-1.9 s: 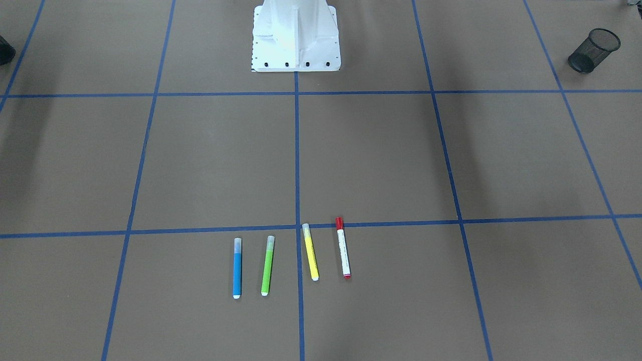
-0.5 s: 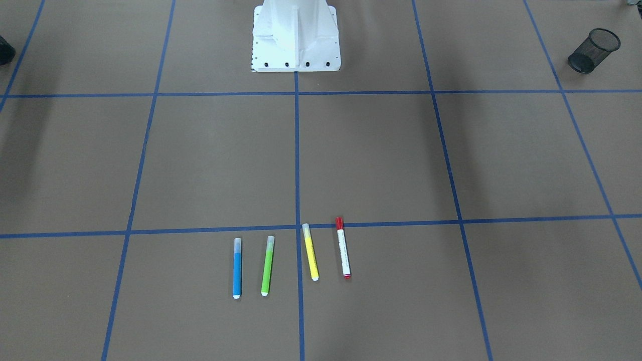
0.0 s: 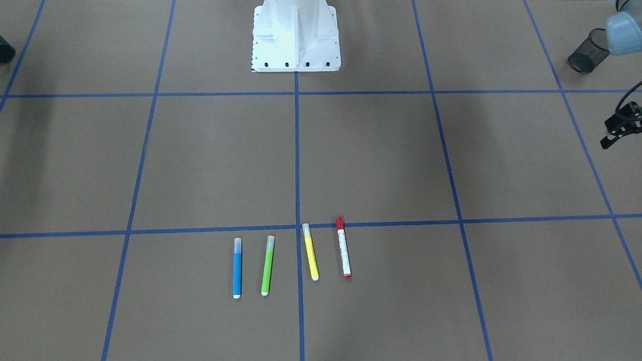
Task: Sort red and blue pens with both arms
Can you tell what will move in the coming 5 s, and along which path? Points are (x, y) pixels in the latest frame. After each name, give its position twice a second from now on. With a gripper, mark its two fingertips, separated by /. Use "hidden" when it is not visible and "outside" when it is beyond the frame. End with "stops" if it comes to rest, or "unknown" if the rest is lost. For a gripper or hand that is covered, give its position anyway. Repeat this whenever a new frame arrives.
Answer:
white pen with red cap: (343, 248) (343, 248) (343, 248) (343, 248) (343, 248) (343, 248) (343, 248) (342, 248) (342, 248) (345, 250) (358, 256)
robot's left gripper: (637, 157)/(597, 149) (578, 217)/(537, 205) (480, 259)/(439, 249) (391, 246)/(351, 244) (358, 245)/(321, 241) (348, 241)/(318, 239) (343, 237)/(318, 236) (343, 236)/(322, 236) (344, 236)/(326, 236) (336, 235)/(330, 235) (339, 234)/(332, 234)
robot's right gripper: outside outside (38, 196)/outside (87, 197)/(44, 200) (99, 198)/(56, 202) stops

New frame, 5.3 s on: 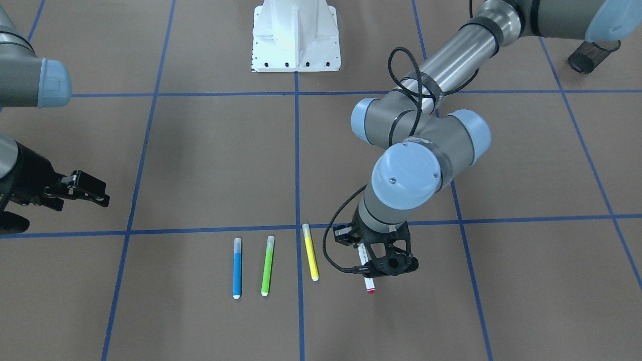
white pen with red cap: (365, 259) (403, 257) (441, 255) (468, 254) stops
robot's left gripper: (357, 242)/(350, 243) (421, 242)/(415, 243) (456, 238)/(449, 239) (459, 238)/(452, 238) stops
robot's right gripper: (107, 203)/(64, 207) (178, 236)/(133, 241) (243, 251)/(202, 253) (253, 250)/(215, 253) (249, 252)/(215, 254) (244, 253)/(219, 254) (247, 251)/(223, 253) (248, 251)/(224, 252) (246, 251)/(224, 252) (240, 252)/(232, 252) (247, 254)/(240, 254)

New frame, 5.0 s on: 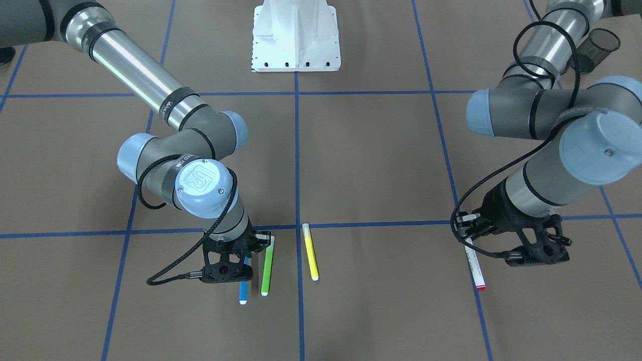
white pen with red cap: (471, 255) (512, 223) (563, 180) (600, 150) hidden hidden (624, 21) (616, 25) (608, 31) (601, 39) (594, 46)
blue pen: (244, 273) (183, 251) (98, 219) (38, 197) hidden hidden hidden hidden hidden hidden hidden
robot's left gripper: (462, 238)/(455, 238) (487, 227)/(481, 227) (541, 192)/(534, 192) (606, 125)/(599, 125) (636, 70)/(630, 71) (633, 27)/(629, 30) (606, 20)/(605, 23) (597, 25)/(597, 28) (591, 22)/(591, 25) (588, 18)/(588, 24) (606, 19)/(606, 37)
robot's right gripper: (248, 254)/(240, 254) (211, 242)/(203, 243) (102, 209)/(92, 210) (27, 166)/(17, 167) outside outside outside outside outside outside outside

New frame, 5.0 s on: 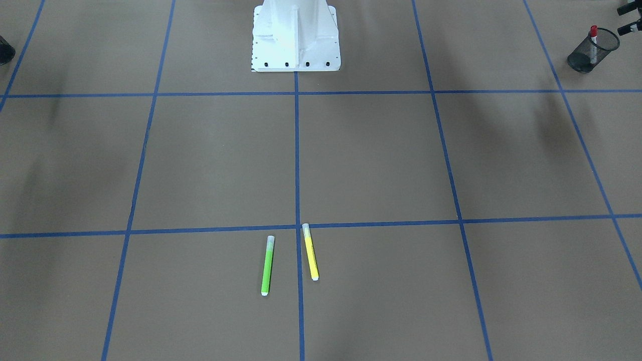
robot's left gripper: (607, 20)/(607, 38) outside outside outside outside outside outside outside outside outside outside

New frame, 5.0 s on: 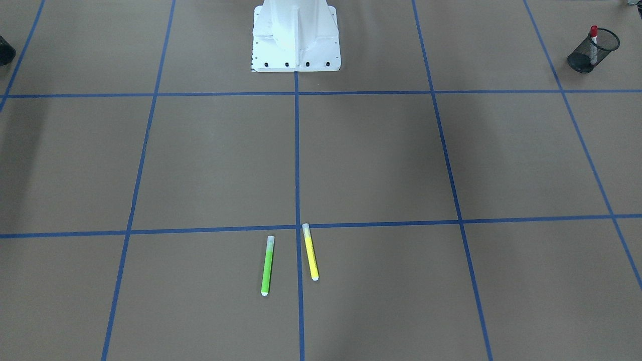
robot's left gripper: outside outside outside/(630, 149) outside/(630, 170) outside/(640, 159) outside outside stops

